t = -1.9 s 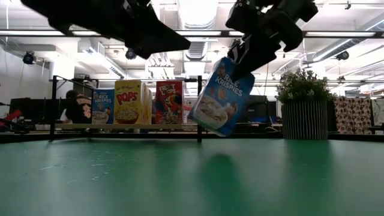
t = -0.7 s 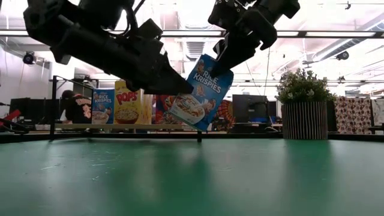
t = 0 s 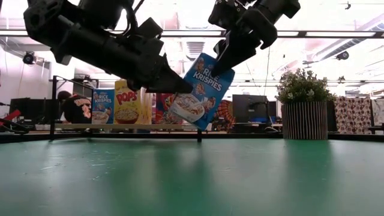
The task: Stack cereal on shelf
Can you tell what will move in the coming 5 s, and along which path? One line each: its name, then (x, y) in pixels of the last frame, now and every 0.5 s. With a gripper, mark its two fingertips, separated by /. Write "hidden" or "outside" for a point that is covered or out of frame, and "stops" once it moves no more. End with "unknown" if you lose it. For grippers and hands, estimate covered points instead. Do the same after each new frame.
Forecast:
blue Rice Krispies box: (202, 91) (203, 53) (183, 13) (178, 3) (179, 3) (179, 6) (180, 8) (180, 12) (181, 19) (182, 26) (182, 26)
robot's left gripper: (184, 90)/(189, 89) (187, 67)/(191, 64) outside outside outside outside (164, 4)/outside outside outside outside outside
robot's right gripper: (214, 75)/(209, 78) (218, 25)/(211, 34) (235, 1)/(227, 14) (210, 11)/(205, 24) (194, 9)/(191, 21) (194, 10)/(191, 19) (194, 13)/(191, 21) (201, 39)/(198, 44) (202, 48)/(200, 52) stops

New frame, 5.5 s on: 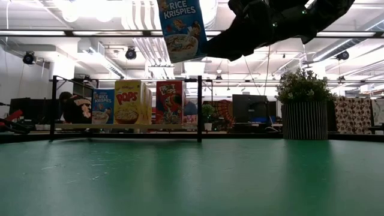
blue Rice Krispies box: (182, 26) (160, 28) (116, 31) (96, 49) (91, 84) (98, 97) (99, 100) (101, 102) stops
robot's left gripper: outside (168, 3)/(167, 1) (114, 3)/(111, 3) (90, 28)/(92, 30) (95, 68)/(97, 71) (100, 78)/(102, 81) (102, 78)/(103, 81) (102, 73)/(102, 78) (107, 63)/(110, 62) (102, 80)/(106, 79) (102, 83)/(105, 83)
robot's right gripper: (202, 48)/(200, 52) (206, 34)/(202, 44) outside/(216, 9) outside/(217, 4) outside/(217, 7) outside/(216, 9) outside/(216, 10) stops

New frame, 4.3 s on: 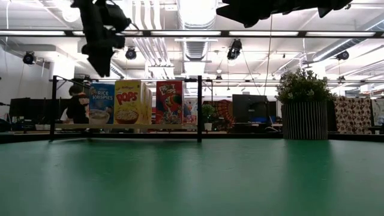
blue Rice Krispies box: (101, 103) (101, 103) (101, 103) (101, 103) (98, 103) (93, 103) (96, 104) (97, 104) stops
robot's left gripper: (103, 76)/(107, 76) (102, 79)/(106, 78) (105, 84)/(109, 84) (102, 89)/(103, 89) (96, 88)/(96, 89) (95, 88)/(93, 89) (97, 88)/(92, 88) (101, 88)/(94, 89) (100, 81)/(94, 83) (114, 69)/(114, 68) (107, 79)/(107, 79)

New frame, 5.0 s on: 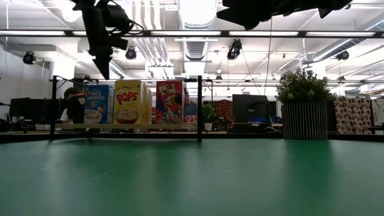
robot's left gripper: (107, 79)/(107, 79) (107, 84)/(107, 84) (107, 84)/(107, 84) (106, 84)/(106, 84) (105, 86)/(105, 86) (103, 86)/(103, 86) (105, 85)/(105, 85) (100, 79)/(100, 79) (101, 85)/(101, 85) (106, 85)/(106, 85) (95, 76)/(95, 76)

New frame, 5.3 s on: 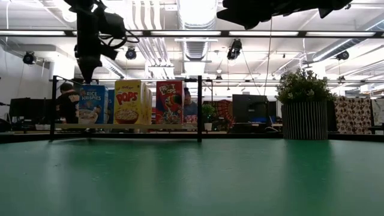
robot's left gripper: (88, 82)/(88, 82) (90, 87)/(90, 87) (92, 87)/(92, 87) (93, 85)/(93, 85) (94, 82)/(94, 82) (111, 67)/(111, 67) (126, 50)/(126, 50) outside outside stops
robot's right gripper: (224, 3)/(217, 14) (224, 3)/(217, 14) (224, 3)/(217, 14) (224, 3)/(217, 14) (224, 3)/(217, 14) (224, 4)/(217, 14) (224, 4)/(218, 18) outside/(252, 31) (342, 26)/(349, 47) outside outside

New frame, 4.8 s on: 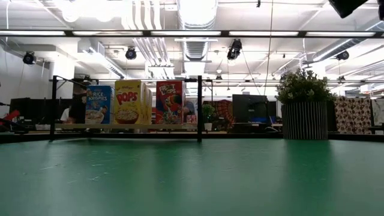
blue Rice Krispies box: hidden hidden hidden (324, 65) (255, 63) (185, 61) (173, 62) (174, 63) (167, 39) (157, 8) (156, 1)
robot's left gripper: outside outside outside outside outside (153, 18)/(153, 7) (159, 58)/(163, 54) (161, 62)/(164, 60) (162, 58)/(164, 56) outside outside
robot's right gripper: outside outside outside (329, 31)/(325, 39) (218, 13)/(216, 18) (185, 35)/(184, 35) (184, 41)/(183, 40) (184, 41)/(184, 40) (190, 22)/(188, 24) outside outside

